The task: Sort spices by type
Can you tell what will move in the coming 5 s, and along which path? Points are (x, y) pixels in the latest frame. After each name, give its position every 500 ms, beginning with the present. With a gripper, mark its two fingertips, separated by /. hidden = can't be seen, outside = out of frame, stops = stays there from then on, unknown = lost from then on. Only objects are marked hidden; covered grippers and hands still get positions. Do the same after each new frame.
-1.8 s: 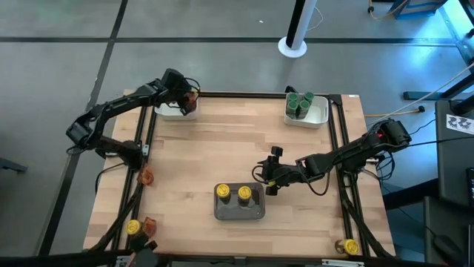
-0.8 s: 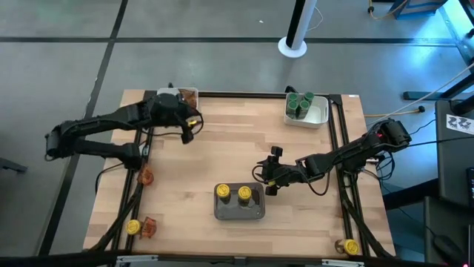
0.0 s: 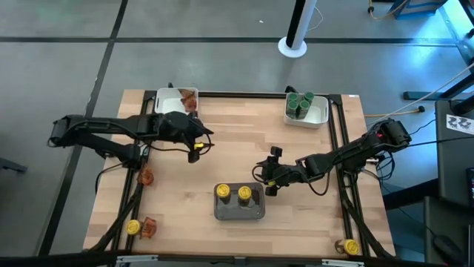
robot's left gripper: (214, 133)/(215, 144) (221, 142)/(220, 154) (223, 141)/(222, 155) (227, 144)/(225, 158) stops
robot's right gripper: (255, 173)/(257, 164) (254, 176)/(255, 165) (257, 179)/(259, 159) (288, 202)/(294, 183) (313, 220)/(323, 203) (328, 237)/(337, 219) (344, 251)/(350, 231) (350, 255)/(355, 235) (350, 258)/(355, 238) (353, 260)/(357, 239) (352, 255)/(354, 239)

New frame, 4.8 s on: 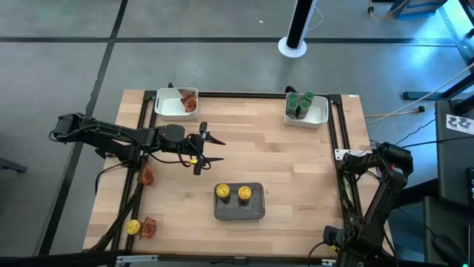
robot's right gripper: (350, 257)/(354, 237) (352, 254)/(353, 240) (344, 252)/(349, 239) (317, 235)/(323, 223) (289, 215)/(294, 202) (268, 208)/(270, 195) (255, 213)/(255, 199) (261, 210)/(262, 197) (259, 205)/(260, 192) stops

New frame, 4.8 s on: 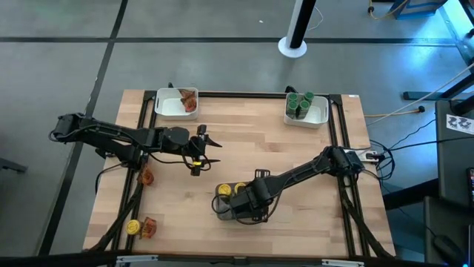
robot's left gripper: (222, 147)/(221, 160) (222, 147)/(221, 160) (222, 149)/(221, 162) (216, 164)/(214, 176) (204, 168)/(201, 181) (168, 188)/(169, 201) (145, 205)/(147, 218) (132, 219)/(133, 233) (134, 219)/(134, 233) stops
robot's right gripper: (260, 203)/(262, 190) (261, 205)/(263, 187) (267, 212)/(267, 193) (283, 195)/(287, 176) (286, 178)/(293, 162) (284, 177)/(291, 160) (284, 174)/(291, 158) stops

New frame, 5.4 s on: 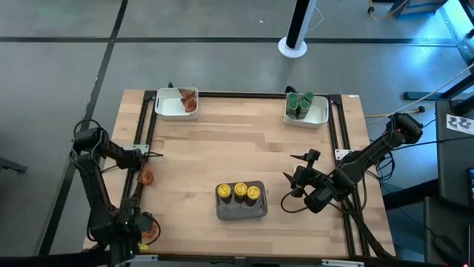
robot's left gripper: (138, 220)/(137, 233) (138, 222)/(137, 233) (142, 210)/(142, 222) (156, 197)/(158, 208) (185, 196)/(186, 207) (213, 196)/(213, 208) (230, 199)/(229, 210) (238, 199)/(237, 210) (237, 199)/(237, 213) (236, 196)/(236, 211) (223, 202)/(223, 218)
robot's right gripper: (283, 172)/(291, 156) (283, 172)/(291, 156) (283, 172)/(290, 156) (283, 172)/(291, 156) (283, 171)/(291, 155) (282, 172)/(289, 156) (277, 174)/(283, 156) (273, 182)/(279, 163) (273, 187)/(278, 167) stops

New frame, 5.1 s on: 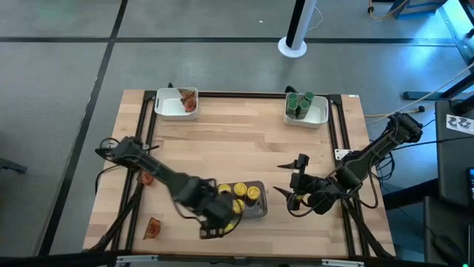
robot's left gripper: (217, 203)/(218, 220) (181, 209)/(186, 225) (148, 215)/(159, 227) (140, 218)/(152, 229) (144, 220)/(155, 231) (148, 224)/(157, 236) (153, 229)/(156, 233) (157, 222)/(157, 222) (179, 196)/(179, 196) (192, 157)/(192, 157) (191, 121)/(191, 121)

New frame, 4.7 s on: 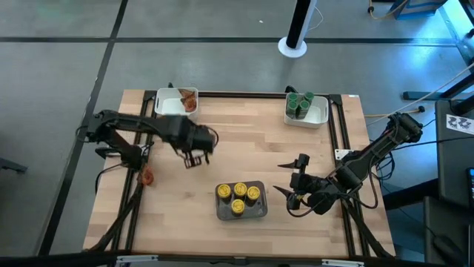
robot's left gripper: (192, 142)/(192, 142) (189, 110)/(189, 110) (182, 101)/(182, 101) (186, 106)/(186, 106) (189, 111)/(189, 111) (192, 107)/(193, 109) (189, 100)/(191, 106) (200, 85)/(204, 91) (210, 87)/(216, 101) (201, 131)/(205, 145) (176, 155)/(181, 169)

